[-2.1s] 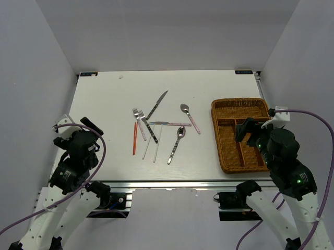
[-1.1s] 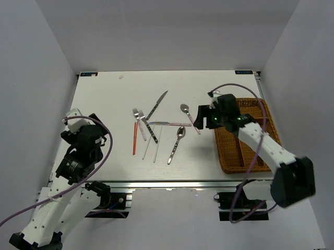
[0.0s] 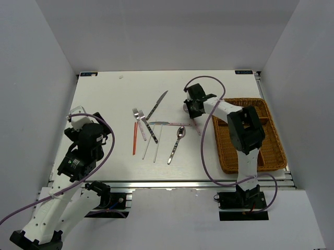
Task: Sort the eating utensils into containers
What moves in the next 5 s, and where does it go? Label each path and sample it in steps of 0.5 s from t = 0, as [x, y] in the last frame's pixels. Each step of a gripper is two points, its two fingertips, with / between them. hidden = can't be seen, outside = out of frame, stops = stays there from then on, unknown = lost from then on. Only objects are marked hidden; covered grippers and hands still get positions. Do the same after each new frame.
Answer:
pink-handled spoon: [192, 119] [214, 117] [226, 135] [228, 144] [226, 147] [226, 147] hidden hidden [226, 147] stops
black-handled spoon: [177, 144] [177, 144] [177, 144] [177, 144] [177, 144] [177, 144] [175, 145] [180, 139] [192, 130] [233, 125] [232, 132]
robot's right gripper: [191, 117]/[192, 116] [213, 115]/[214, 114] [227, 133]/[228, 133] [225, 137]/[235, 137] [200, 133]/[217, 133] [170, 130]/[186, 132] [168, 142]/[177, 143] [173, 144]/[174, 145] [190, 130]/[190, 130] [235, 121]/[236, 121] [229, 130]/[231, 130]

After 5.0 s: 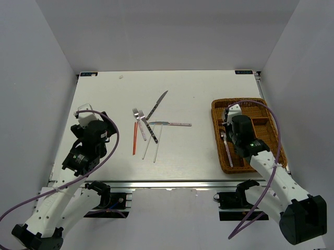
black-handled spoon: [232, 133] [233, 147] [234, 146] [234, 146] hidden hidden hidden [234, 145] stops
pink-handled knife: [170, 124] [170, 124] [170, 124] [170, 124] [170, 124] [170, 122] [180, 114] [197, 102] [237, 107] [240, 109] [236, 112]
robot's left gripper: [89, 130]/[107, 122] [89, 130]/[107, 122] [89, 130]/[108, 122] [89, 130]/[108, 122] [90, 130]/[108, 122] [90, 130]/[108, 122] [90, 130]/[108, 123] [90, 130]/[108, 122] [89, 130]/[108, 122] [90, 130]/[108, 122] [99, 127]/[118, 122]
robot's right gripper: [229, 131]/[231, 130] [220, 123]/[237, 121] [185, 119]/[199, 114] [175, 123]/[180, 114] [174, 127]/[177, 120] [176, 123]/[176, 123] [181, 124]/[181, 123] [193, 111]/[194, 110] [233, 109]/[234, 109] [236, 106]/[237, 112] [236, 87]/[242, 101]

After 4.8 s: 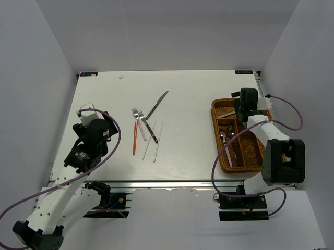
black-handled knife: [157, 105] [157, 105] [157, 105] [159, 103] [165, 103] [193, 101] [209, 114] [210, 116] [226, 110] [242, 106] [245, 105]
robot's left gripper: [90, 130]/[109, 122] [132, 107]/[149, 108] [148, 110]/[160, 113] [156, 108]/[157, 108] [162, 107]/[163, 107] [189, 107]/[191, 107] [204, 122]/[206, 123] [206, 124]/[208, 125] [170, 113]/[187, 118] [137, 131]/[155, 133] [128, 132]/[146, 134]
robot's right gripper: [236, 95]/[239, 109] [220, 106]/[230, 113] [210, 139]/[221, 141] [210, 140]/[221, 141] [209, 139]/[217, 143] [211, 119]/[214, 125] [204, 112]/[209, 117] [208, 114]/[208, 115] [231, 106]/[231, 106] [252, 103]/[252, 103] [246, 97]/[246, 105]

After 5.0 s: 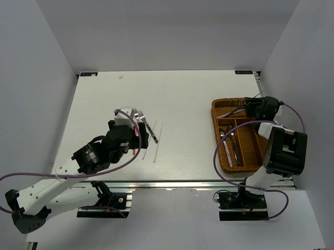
black-handled knife: [245, 104] [241, 110] stops
black-handled fork: [148, 126] [148, 126] [148, 126] [148, 126] [148, 126] [149, 126] [149, 126] [168, 107] [222, 126] [239, 139] [244, 144]
robot's left gripper: [129, 132]/[148, 134] [102, 132]/[123, 130] [98, 132]/[118, 128] [95, 133]/[115, 127] [95, 133]/[115, 127] [95, 132]/[115, 127] [95, 132]/[115, 127] [96, 132]/[116, 127] [98, 132]/[118, 128] stops
robot's right gripper: [246, 98]/[246, 105] [251, 78]/[253, 92] [165, 102]/[178, 100] [141, 124]/[147, 120] [144, 124]/[147, 122] [147, 125]/[148, 124] [147, 124]/[147, 124] [166, 106]/[167, 105] [229, 126]/[230, 126] [247, 130]/[248, 129] [246, 133]/[250, 131]

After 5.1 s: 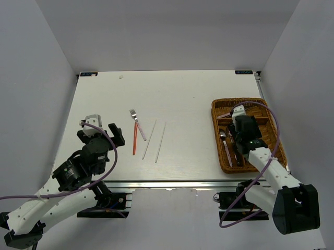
pink-handled fork: [138, 124] [138, 124] [138, 124] [138, 124] [138, 124] [140, 123] [166, 126] [224, 135] [243, 141] [246, 143] [247, 140]
robot's right gripper: [241, 134]/[255, 130] [217, 113]/[234, 109] [149, 117]/[163, 110] [137, 127]/[144, 124] [139, 128]/[143, 126] [141, 125]/[142, 125] [157, 110]/[158, 109] [234, 127]/[236, 127] [248, 136]/[249, 136] [243, 139]/[259, 135] [242, 119]/[255, 117]

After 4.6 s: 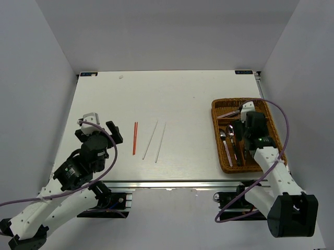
pink-handled fork: [246, 141] [247, 139] [247, 138] [246, 138] [247, 143] [248, 148] stops
robot's left gripper: [97, 132]/[117, 127] [101, 131]/[121, 127] [101, 131]/[120, 127] [100, 131]/[120, 127] [100, 131]/[119, 127] [98, 131]/[117, 127] [97, 132]/[116, 127] [101, 132]/[120, 128] [137, 136]/[154, 136] [153, 146]/[164, 148] [160, 147]/[163, 147]
robot's right gripper: [243, 132]/[260, 128] [242, 122]/[248, 121] [241, 127]/[247, 126] [244, 129]/[244, 129] [247, 131]/[247, 131] [248, 137]/[248, 137] [244, 142]/[253, 141] [248, 99]/[267, 102] [214, 101]/[227, 103] [212, 118]/[222, 120] [215, 118]/[223, 119]

